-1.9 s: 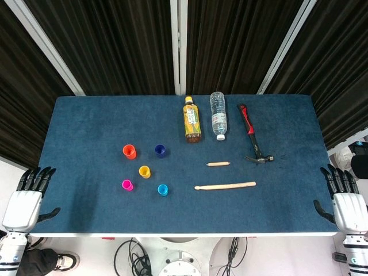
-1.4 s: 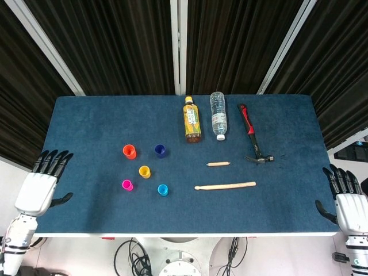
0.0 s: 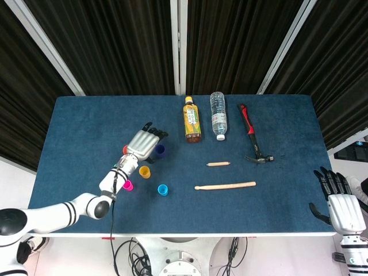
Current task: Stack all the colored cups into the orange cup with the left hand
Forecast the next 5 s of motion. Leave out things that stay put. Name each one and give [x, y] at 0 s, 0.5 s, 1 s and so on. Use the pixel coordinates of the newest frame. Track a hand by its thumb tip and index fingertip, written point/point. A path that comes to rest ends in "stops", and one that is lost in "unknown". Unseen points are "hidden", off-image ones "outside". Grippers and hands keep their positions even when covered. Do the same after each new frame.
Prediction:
dark blue cup: [160, 151] [160, 151] [160, 151] [158, 147] [145, 144] [131, 146] [129, 149] stops
left robot hand: [154, 162]/[168, 135] [155, 161]/[166, 139] [157, 159]/[165, 143] [157, 155]/[163, 141] [144, 152]/[149, 137] [130, 154]/[135, 138] [129, 156]/[135, 139] [135, 160]/[144, 140] [142, 176]/[154, 155] [142, 181]/[154, 162] [143, 180]/[153, 165]

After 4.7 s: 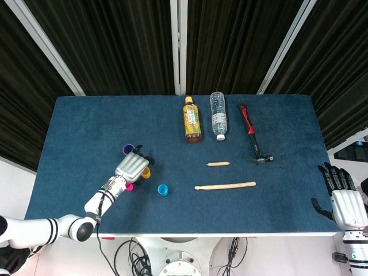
yellow cup: [145, 172] [145, 172] [144, 168] [136, 153] [129, 148] stops
left robot hand: [142, 182]/[154, 163] [144, 180]/[152, 166] [145, 175]/[151, 162] [138, 159]/[142, 146] [131, 154]/[135, 140] [131, 152]/[139, 131] [151, 180]/[167, 158] [154, 193]/[171, 172] [158, 199]/[173, 183] [160, 197]/[171, 185] [161, 192]/[171, 180]

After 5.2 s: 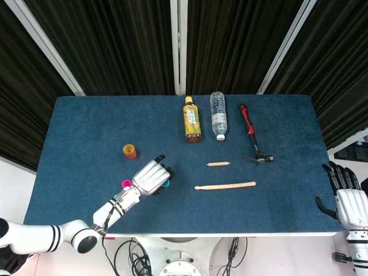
light blue cup: [164, 182] [137, 150] [128, 145] [127, 148] stops
pink cup: [128, 185] [128, 185] [128, 185] [128, 185] [128, 185] [128, 185] [128, 185] [128, 186] [128, 185] [126, 160] [125, 148]
left robot hand: [162, 189]/[172, 177] [139, 156]/[144, 143] [129, 152]/[133, 138] [127, 153]/[132, 137] [124, 166]/[133, 144] [122, 188]/[132, 165] [124, 196]/[135, 175] [125, 193]/[133, 179] [126, 191]/[133, 178] [125, 166]/[131, 154] [125, 154]/[129, 141]

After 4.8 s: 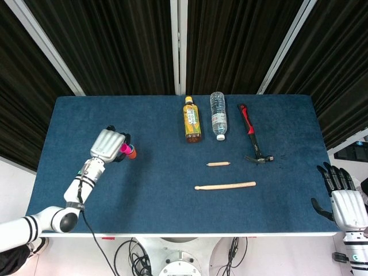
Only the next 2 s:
left robot hand: [125, 155]/[129, 142] [125, 152]/[128, 139] [126, 152]/[129, 140] [118, 154]/[124, 131] [91, 163]/[91, 132]

